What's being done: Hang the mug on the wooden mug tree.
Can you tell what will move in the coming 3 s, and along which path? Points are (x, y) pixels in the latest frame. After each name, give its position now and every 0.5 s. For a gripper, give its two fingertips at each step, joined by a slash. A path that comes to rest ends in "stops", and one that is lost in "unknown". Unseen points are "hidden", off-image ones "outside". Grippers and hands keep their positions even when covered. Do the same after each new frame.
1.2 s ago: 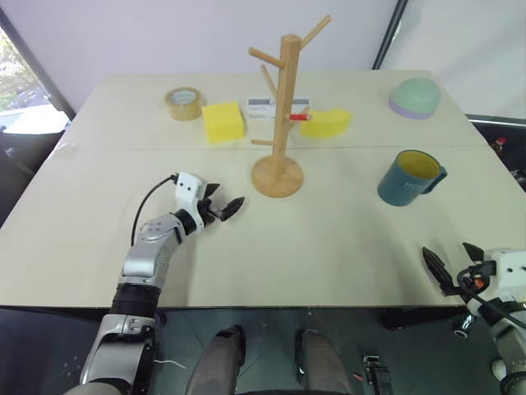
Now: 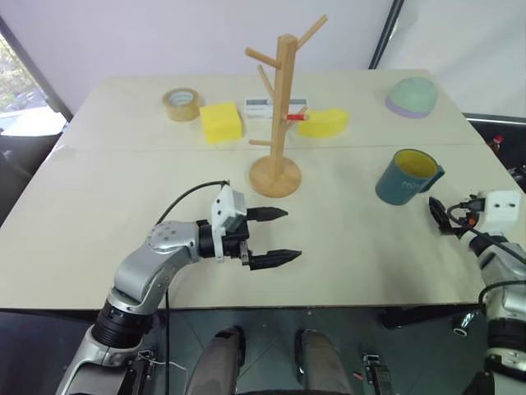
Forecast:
teal mug with yellow interior: (408, 177) (404, 176) (396, 176) (376, 173) (315, 156) (295, 146) (285, 146)
left gripper: (288, 213)/(302, 253) (289, 215)/(303, 256) (280, 212)/(294, 251) (263, 204)/(278, 239) (230, 182)/(248, 213) (219, 171)/(239, 201) (219, 170)/(239, 201)
right gripper: (430, 197)/(471, 196) (418, 184)/(446, 180) (414, 176)/(429, 171) (398, 162)/(403, 157) (333, 128)/(336, 122) (308, 117)/(311, 112) (296, 118)/(299, 112)

